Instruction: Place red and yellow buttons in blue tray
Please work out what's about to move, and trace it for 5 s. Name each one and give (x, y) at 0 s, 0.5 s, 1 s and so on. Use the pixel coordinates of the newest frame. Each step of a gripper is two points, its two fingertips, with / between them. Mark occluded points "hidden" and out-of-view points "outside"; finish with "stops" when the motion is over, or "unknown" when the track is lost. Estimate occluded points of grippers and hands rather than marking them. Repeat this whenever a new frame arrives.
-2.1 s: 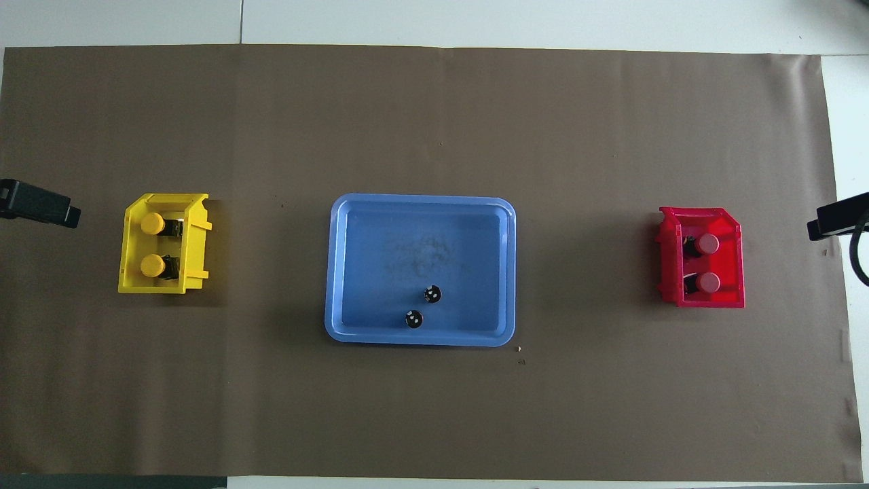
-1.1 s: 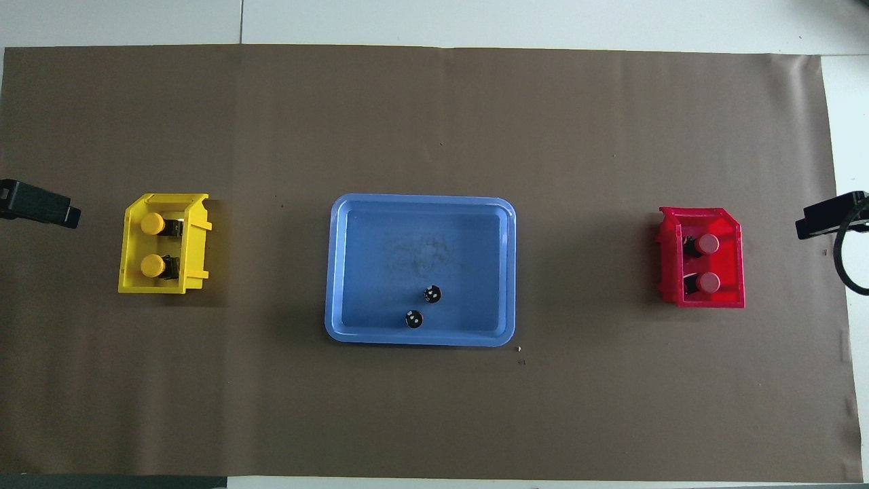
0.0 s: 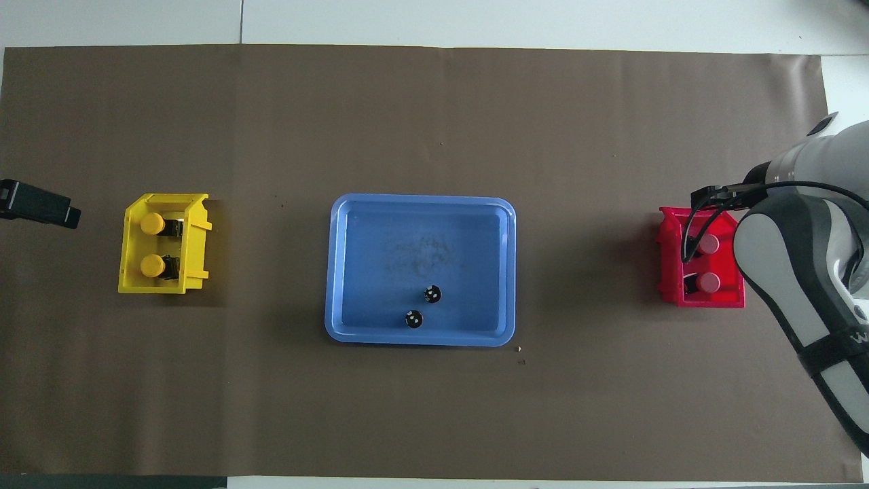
red push button: (702, 244) (702, 244) (702, 244) (702, 244) (705, 242) (715, 236) (651, 213) (535, 194) hidden hidden (432, 236)
robot's left gripper: (70, 219)/outside (70, 219)/outside (70, 219)/outside (71, 223)/outside (61, 224)/outside (58, 226)/outside (77, 218)/(10, 213) (126, 224)/(83, 227) (160, 220)/(123, 225) (170, 221)/(134, 226) (164, 222)/(141, 225)
robot's right gripper: (734, 203)/(695, 205) (726, 226)/(689, 228) (726, 233)/(691, 236) (724, 238)/(690, 240) (721, 242)/(693, 244) (731, 236)/(708, 239) (704, 187)/(677, 190) (507, 202)/(483, 200) (447, 235)/(425, 232) (472, 227)/(427, 222) (696, 192)/(641, 191)

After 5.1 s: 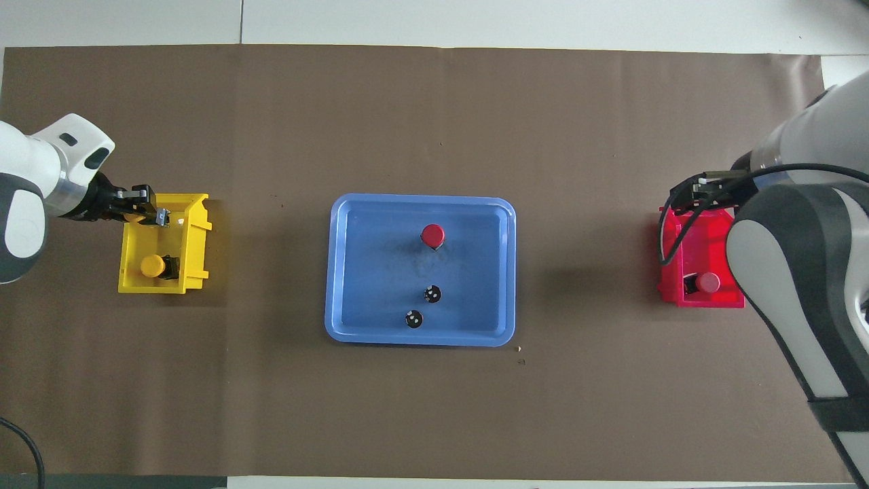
red push button: (702, 283) (702, 283) (702, 283) (702, 283) (702, 283) hidden hidden hidden hidden (485, 239) (485, 239)
yellow push button: (145, 215) (279, 201) hidden hidden (388, 242) stops
yellow push button: (159, 266) (159, 266) hidden (159, 266) hidden hidden hidden (159, 266) (159, 266) (158, 247) (173, 206)
robot's left gripper: (150, 212)/(127, 215) (281, 188)/(257, 195) (385, 236)/(364, 243) (400, 240)/(377, 248) (399, 232)/(353, 248) (220, 194)/(154, 201) (150, 201)/(93, 208) (161, 238)/(121, 241) (172, 254)/(135, 257) (166, 260)/(145, 262) (176, 198)/(151, 201)
robot's right gripper: (733, 208)/(678, 208) (746, 268)/(705, 268) (728, 274)/(692, 274) (722, 278)/(689, 279) (715, 280)/(694, 282) (756, 254)/(731, 257) (593, 218)/(568, 218) (502, 238)/(480, 236) (510, 235)/(472, 232) (667, 181)/(600, 170) (863, 221)/(780, 212)

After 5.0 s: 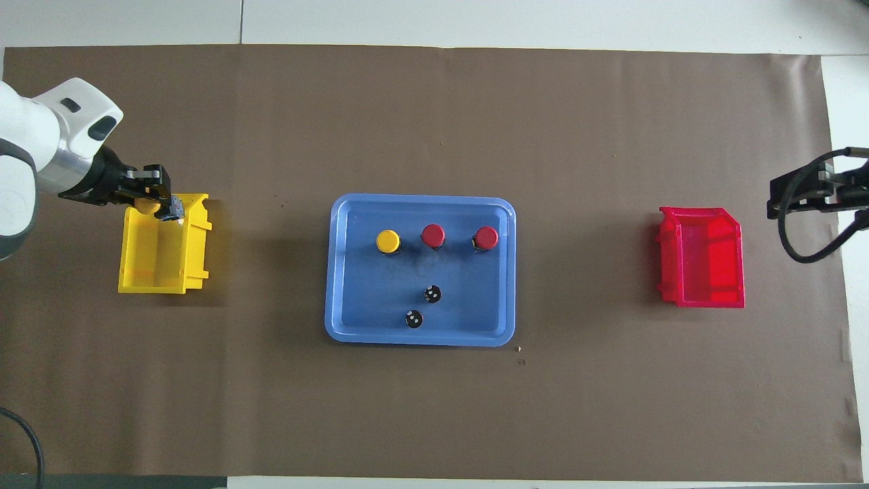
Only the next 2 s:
yellow push button: (157, 205) (301, 229) (349, 251) stops
robot's left gripper: (164, 201)/(140, 204) (354, 236)/(331, 240) (360, 247)/(339, 250) (351, 224)/(298, 233) (206, 193)/(141, 194)
robot's right gripper: (853, 218)/(770, 208) outside/(839, 232) outside/(825, 229) stops

